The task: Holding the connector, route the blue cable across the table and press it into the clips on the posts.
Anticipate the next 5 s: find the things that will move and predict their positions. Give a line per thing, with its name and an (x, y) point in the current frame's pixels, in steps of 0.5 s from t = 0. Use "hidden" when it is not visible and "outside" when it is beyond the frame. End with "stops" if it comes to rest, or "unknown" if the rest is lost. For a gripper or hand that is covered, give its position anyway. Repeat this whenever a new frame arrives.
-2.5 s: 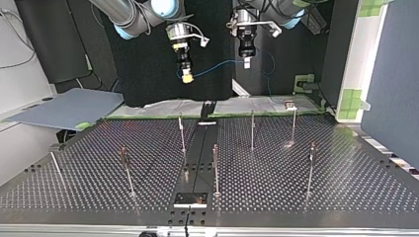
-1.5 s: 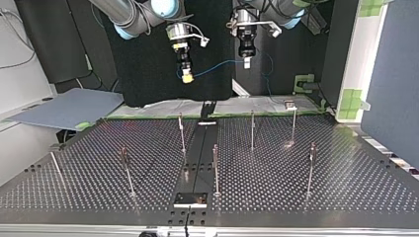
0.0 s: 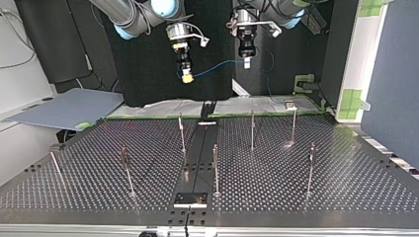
blue cable with connector: (241, 62) (241, 62) (241, 62) (241, 62) (242, 61) (243, 60) (244, 59) (252, 62) (262, 71) (266, 82) (275, 94)
robot's left gripper: (247, 67) (247, 67) (247, 67) (247, 67) (247, 67) (250, 63) (250, 62) (261, 65) (280, 79) (296, 95) (318, 107)
robot's right gripper: (189, 78) (189, 78) (189, 78) (190, 77) (192, 74) (192, 73) (192, 74) (201, 83) (214, 95) (224, 98) (229, 108)

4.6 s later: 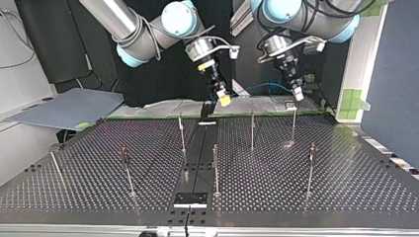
blue cable with connector: (267, 84) (276, 96) (283, 106) (290, 118) (293, 129) (297, 139) (300, 146) (301, 148) (301, 151) (301, 152) (300, 146)
robot's left gripper: (301, 99) (318, 110) (321, 122) (327, 137) (334, 147) (340, 156) (343, 164) (334, 166) (331, 166) (334, 162) (337, 150)
robot's right gripper: (226, 100) (230, 110) (238, 117) (241, 129) (245, 139) (249, 148) (250, 166) (245, 183) (239, 179) (240, 177) (241, 160)

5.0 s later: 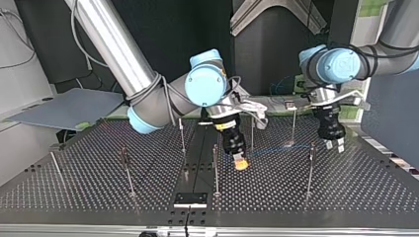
blue cable with connector: (300, 146) (300, 147) (300, 147) (300, 147) (300, 147) (300, 147) (300, 148) (300, 148) (301, 141) (298, 132) (294, 123)
robot's left gripper: (337, 150) (328, 142) (320, 133) (295, 125) (289, 139) (288, 154) (286, 160) (286, 159) (288, 148) (283, 129) (276, 112)
robot's right gripper: (241, 160) (237, 159) (238, 158) (238, 159) (237, 159) (237, 159) (237, 159) (237, 159) (239, 156) (235, 140) (233, 123)

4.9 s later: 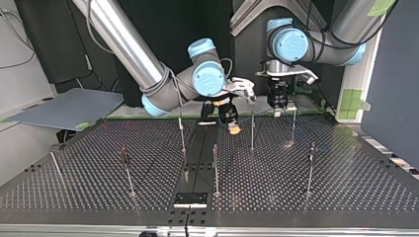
blue cable with connector: (295, 124) (291, 119) (290, 119) (290, 122) (289, 125) (287, 130) (285, 135) (284, 136) stops
robot's left gripper: (278, 116) (270, 105) (265, 107) (270, 112) (269, 117) (270, 127) (272, 137) (274, 135) (273, 126) (267, 119) (258, 104)
robot's right gripper: (234, 126) (230, 111) (223, 101) (224, 111) (226, 113) (219, 117) (210, 123) (206, 125) (203, 123) (200, 124) (199, 124)

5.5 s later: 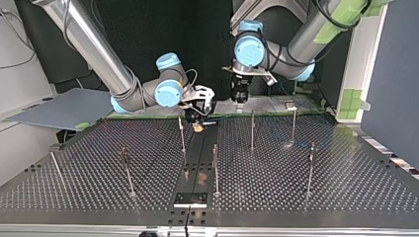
robot's left gripper: (238, 109) (236, 119) (233, 124) (235, 125) (235, 125) (237, 130) (237, 135) (238, 139) (232, 142) (238, 155) (240, 167)
robot's right gripper: (199, 124) (199, 124) (199, 125) (198, 125) (198, 125) (196, 132) (186, 141) (175, 146) (173, 149) (178, 147) (170, 152)

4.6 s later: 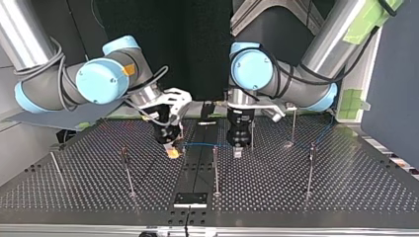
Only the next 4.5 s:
robot's left gripper: (238, 156) (241, 170) (240, 178) (240, 176) (241, 168) (234, 149) (224, 137) (198, 133) (188, 138) (186, 149)
robot's right gripper: (177, 148) (168, 154) (159, 164) (155, 166) (155, 165) (152, 166) (149, 164) stops

